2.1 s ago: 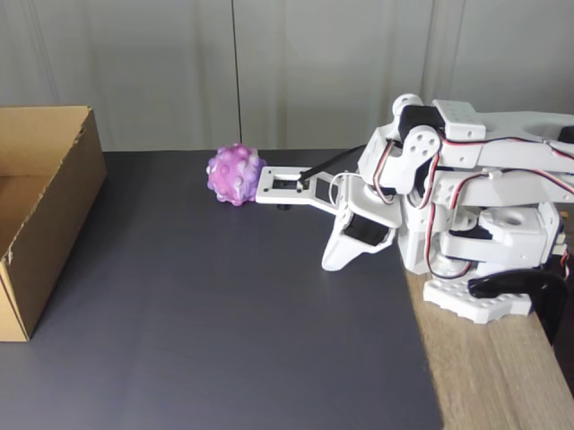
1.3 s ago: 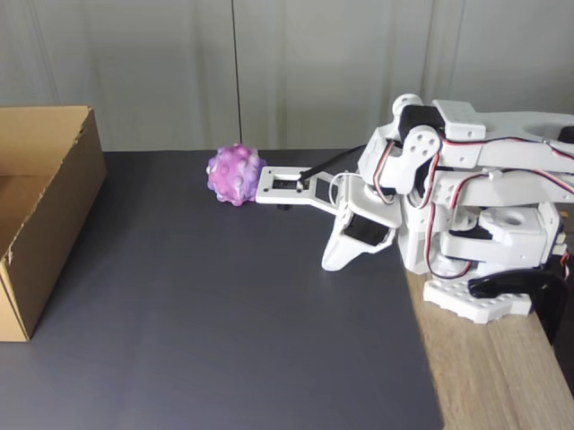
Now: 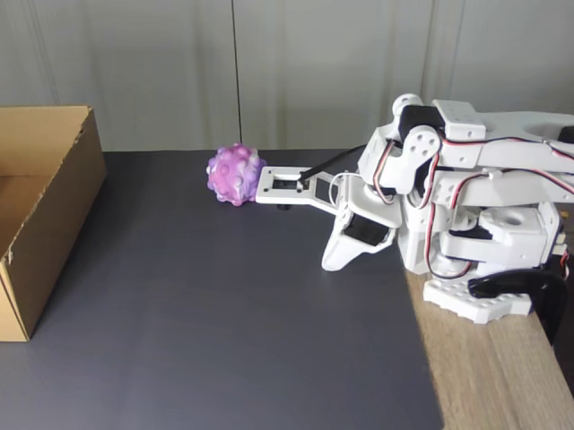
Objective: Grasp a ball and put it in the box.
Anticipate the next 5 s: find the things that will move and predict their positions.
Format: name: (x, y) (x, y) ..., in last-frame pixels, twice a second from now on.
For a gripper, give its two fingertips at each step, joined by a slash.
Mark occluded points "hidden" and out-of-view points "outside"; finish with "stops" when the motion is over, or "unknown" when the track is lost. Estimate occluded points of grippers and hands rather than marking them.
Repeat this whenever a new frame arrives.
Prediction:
gripper: (198, 165)/(198, 165) (198, 165)/(198, 165) (199, 162)/(199, 162) (202, 150)/(202, 150) (204, 88)/(204, 88) outside outside outside outside/(146, 3) (137, 19)/(138, 22) (138, 25)/(139, 28)

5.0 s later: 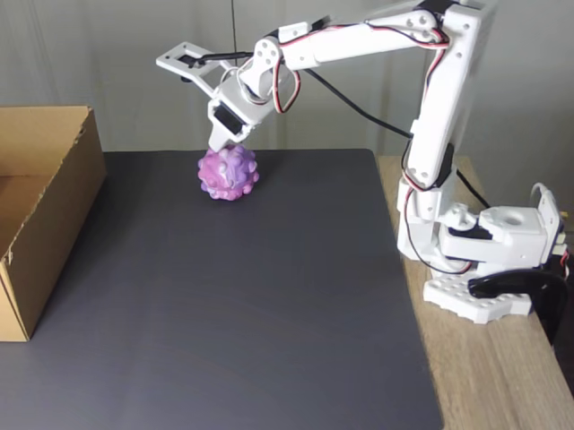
pink-purple bumpy ball: (228, 171) (233, 173) (238, 174) (242, 174) (244, 173) (247, 172) (242, 172) (210, 142) (134, 64) (43, 29) (1, 50)
gripper: (138, 25)/(139, 28) (140, 15)/(150, 44) (148, 13)/(165, 67) (157, 17)/(173, 72) (164, 41)/(181, 94) (156, 49)/(161, 64) (150, 54)/(151, 56) outside outside outside outside

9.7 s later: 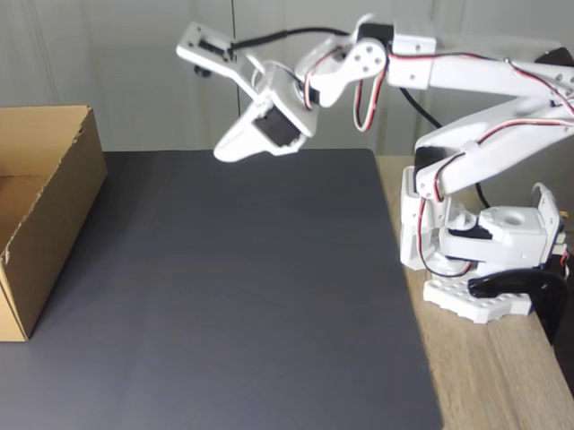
gripper: outside (160, 43)/(160, 44) (189, 76)/(189, 76) (197, 105)/(197, 105) (196, 131)/(196, 131) (200, 159)/(202, 163) stops

